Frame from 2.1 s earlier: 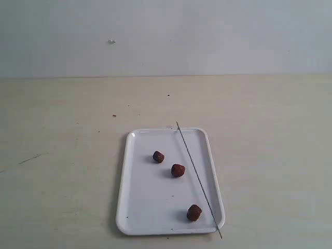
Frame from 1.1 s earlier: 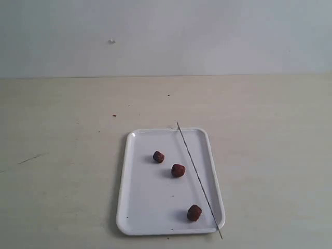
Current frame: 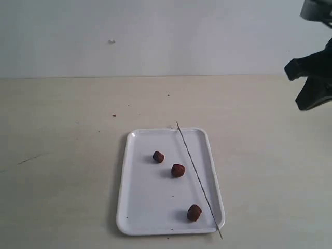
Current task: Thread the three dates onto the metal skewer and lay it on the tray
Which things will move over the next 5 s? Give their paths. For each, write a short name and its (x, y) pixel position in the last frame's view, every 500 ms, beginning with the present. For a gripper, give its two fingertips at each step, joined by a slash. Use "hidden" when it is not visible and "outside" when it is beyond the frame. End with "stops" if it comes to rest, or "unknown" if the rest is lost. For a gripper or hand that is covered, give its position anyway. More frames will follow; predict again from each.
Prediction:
thin metal skewer: (199, 180) (199, 180) (199, 180) (199, 180) (199, 180) (199, 180) (199, 180) (199, 181) (198, 182) (203, 161) (223, 129)
small dark red date: (159, 157) (159, 157) (159, 157) (159, 157) (159, 157) (159, 157) (159, 157) (156, 159) (153, 162) stops
robot's right gripper: (298, 109)/(298, 109) (251, 158)/(252, 158) (206, 181)/(222, 176) (199, 179)/(218, 174) (189, 171)/(207, 165) (196, 191)/(214, 185) (194, 197)/(212, 191) (193, 199)/(210, 193) (201, 196)/(202, 196) (208, 181)/(209, 181) (227, 144)/(228, 143)

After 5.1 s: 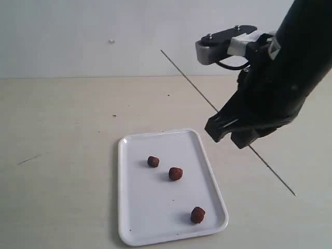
thin metal skewer: (228, 122) (245, 153) (263, 184) (272, 201) (270, 198) (269, 195) (267, 192) (267, 190) stops
robot's left gripper: outside outside outside (42, 102)/(43, 102) (144, 135)/(158, 136) (141, 154)/(161, 158) (144, 152)/(167, 155) (149, 154)/(172, 156) (144, 150)/(166, 153) stops
robot's right gripper: (236, 144)/(237, 143) (293, 225)/(294, 223) outside (304, 248)/(305, 247) (303, 246)/(304, 245) (301, 244)/(302, 243) (300, 242)/(301, 241) (298, 238)/(299, 237) stops

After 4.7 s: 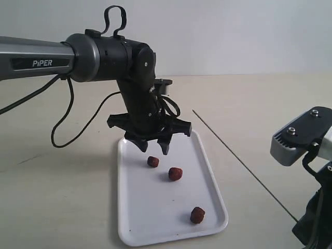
robot's left gripper: (145, 148)/(168, 151) (144, 149)/(167, 153) (146, 151)/(169, 155) (143, 153)/(165, 158) (144, 155)/(167, 160) (143, 159)/(165, 164) (143, 159)/(165, 164) (141, 163)/(163, 169) (145, 164)/(161, 168) stops

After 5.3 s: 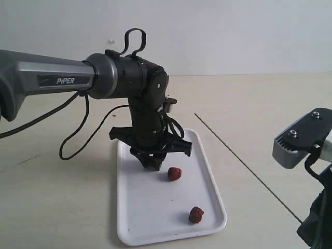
thin metal skewer: (270, 191) (278, 191) (285, 191) (289, 193) (282, 203) (273, 216) (257, 229) (233, 215) (227, 209) (227, 205) (229, 205)
small dark red date: hidden hidden hidden hidden hidden (150, 138) (159, 144) (156, 142) stops
robot's left gripper: (146, 165)/(159, 168) (145, 164)/(159, 168) (144, 165)/(157, 169) (134, 135)/(145, 143) (119, 112)/(121, 126) (152, 136)/(147, 150) (163, 141)/(153, 154) (159, 139)/(149, 151) stops
robot's right gripper: (303, 238)/(304, 237) (303, 238)/(304, 237) (303, 238)/(304, 237) (323, 238)/(324, 237) (319, 248)/(320, 248) outside outside outside outside (256, 242)/(256, 241) (255, 244)/(256, 243)

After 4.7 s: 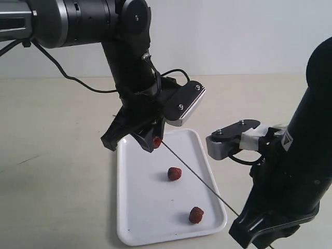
thin metal skewer: (227, 204) (231, 205) (229, 196) (230, 193) (233, 193) (234, 193) (237, 194) (234, 194) (233, 193) (232, 194) (236, 193)
small dark red date: (156, 142) (156, 142) (154, 140) (156, 138) (157, 137) (158, 136) (159, 135) stops
robot's left gripper: (159, 139)/(148, 151) (159, 139)/(148, 151) (157, 138)/(147, 150) (160, 134)/(150, 146) (160, 134)/(150, 146) (162, 131)/(152, 144) (163, 130)/(153, 143) (163, 130)/(153, 143) (165, 131)/(155, 144) stops
robot's right gripper: (255, 244)/(256, 243) (255, 244)/(256, 243) (255, 232)/(256, 231) (258, 230)/(259, 229) (261, 229)/(262, 228) (263, 228)/(263, 227) (265, 228)/(265, 227) (264, 229)/(265, 228) (253, 221)/(254, 221) stops

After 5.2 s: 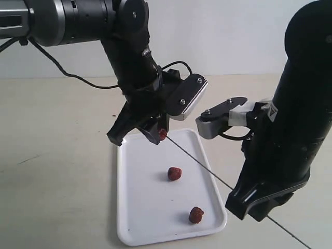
thin metal skewer: (239, 193) (239, 190) (238, 187) (233, 181) (233, 181) (234, 180) (235, 180) (231, 175) (224, 170) (224, 168) (222, 166)
small dark red date: (161, 134) (162, 136) (161, 137) (160, 136) (160, 136) (160, 135) (161, 132) (159, 126) (157, 117) stops
robot's left gripper: (167, 131)/(157, 143) (167, 132)/(156, 144) (168, 135)/(157, 147) (167, 134)/(156, 146) (167, 134)/(157, 146) (168, 134)/(157, 146) (176, 124)/(160, 146) (175, 116)/(160, 139) (172, 108)/(158, 131) (173, 109)/(159, 133) (167, 108)/(153, 132)
robot's right gripper: (252, 216)/(253, 215) (252, 216)/(253, 215) (236, 198)/(236, 197) (229, 191)/(230, 190) (230, 190)/(231, 190) (230, 190)/(231, 190) (231, 190)/(232, 189) (226, 185)/(227, 185) (222, 179)/(223, 178) (224, 177)/(225, 177) (222, 176)/(223, 175)

